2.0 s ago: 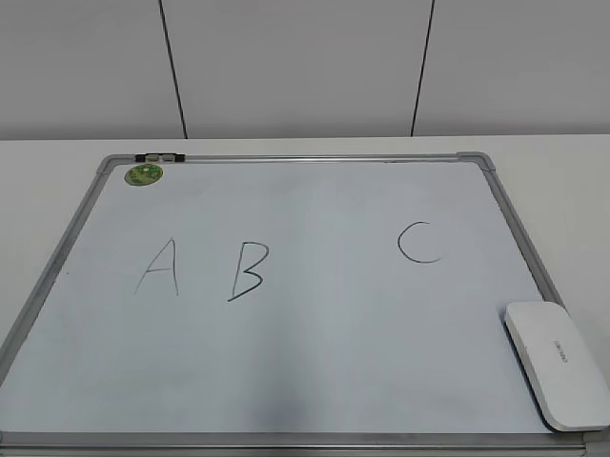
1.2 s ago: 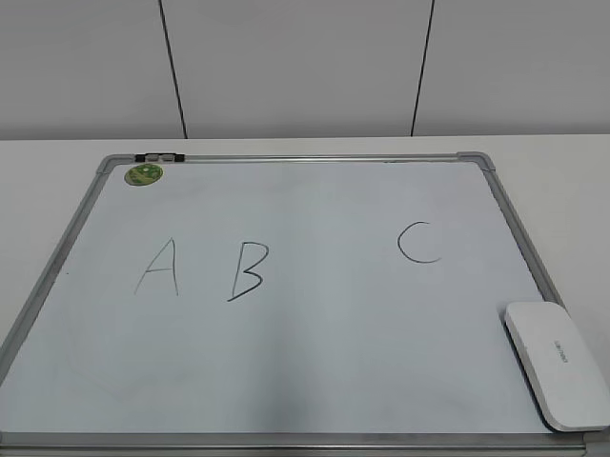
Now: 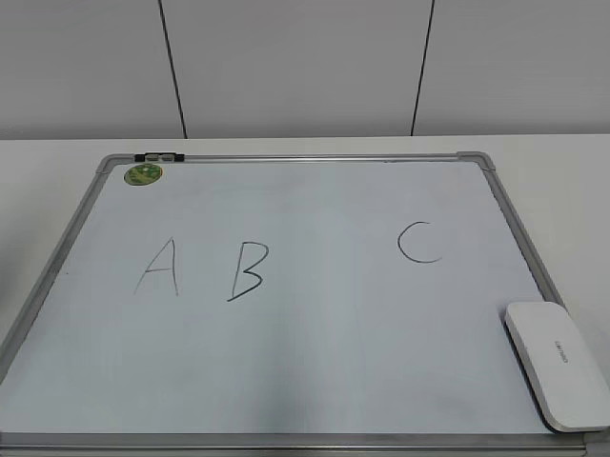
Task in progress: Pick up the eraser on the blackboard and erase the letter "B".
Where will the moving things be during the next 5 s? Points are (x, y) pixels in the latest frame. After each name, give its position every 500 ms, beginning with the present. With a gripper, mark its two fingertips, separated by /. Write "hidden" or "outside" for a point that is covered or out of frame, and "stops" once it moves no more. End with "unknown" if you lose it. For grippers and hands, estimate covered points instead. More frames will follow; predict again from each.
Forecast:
robot's left gripper: outside outside/(19, 190) (24, 228)/(59, 232) (45, 233)/(72, 235) (42, 235)/(66, 236) (46, 235)/(68, 236) (59, 242)/(67, 242) (64, 245)/(66, 245) stops

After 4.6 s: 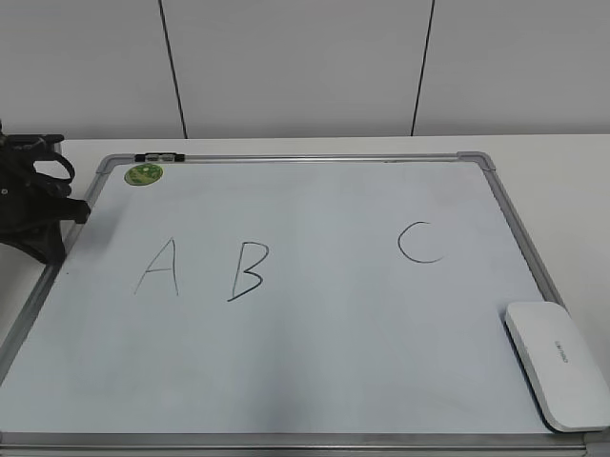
white rectangular eraser: (559, 366) (559, 366) (559, 366) (559, 366) (559, 366) (559, 366) (559, 366) (537, 279) (417, 231) (306, 222) (292, 241)
robot's right gripper: outside outside (588, 353)/outside (547, 356)/(605, 351) (533, 372)/(589, 366) (529, 374)/(584, 369) (530, 376)/(580, 372) (509, 292)/(559, 285) (377, 237)/(420, 222) (281, 230)/(320, 217) (267, 255)/(304, 242)

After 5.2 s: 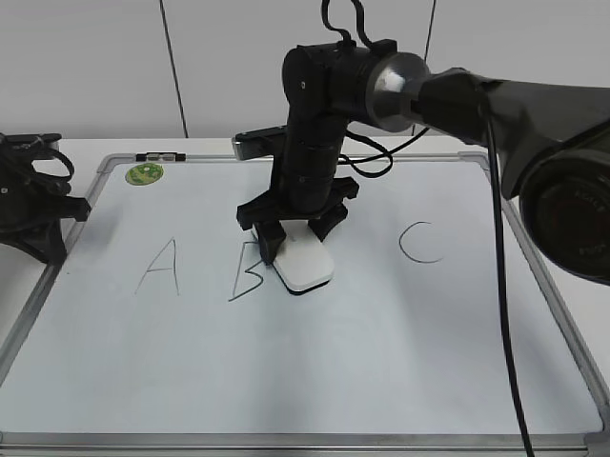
white rectangular eraser: (291, 248) (289, 249) (259, 269) (243, 281) (233, 289) (249, 277) (277, 256) (281, 256) (285, 255) (296, 249) (307, 242)
robot's right gripper: (266, 259)/(303, 245) (265, 259)/(302, 245) (226, 285)/(264, 264) (206, 300)/(244, 275) (199, 304)/(238, 280) (225, 290)/(261, 264) (266, 264)/(298, 239) (259, 269)/(293, 246) (230, 290)/(263, 263) (247, 279)/(280, 254) (287, 255)/(319, 234)

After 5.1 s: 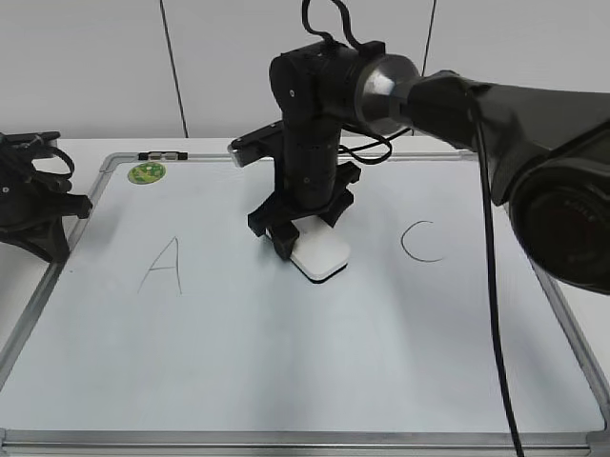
white rectangular eraser: (307, 240) (322, 176) (411, 194) (461, 223) (512, 251) (519, 256) stops
robot's left gripper: (71, 242)/(75, 242) (71, 241)/(75, 241) (71, 241)/(75, 241) (71, 241)/(75, 241) (71, 241)/(76, 241) (71, 241)/(76, 241) (61, 240)/(87, 238) outside/(44, 157) outside outside outside
robot's right gripper: (285, 252)/(318, 231) (278, 171)/(315, 152) (416, 195)/(458, 178) (515, 223)/(563, 221) (494, 255)/(538, 255) (481, 238)/(534, 239) (504, 186)/(560, 182) (577, 158)/outside outside outside outside

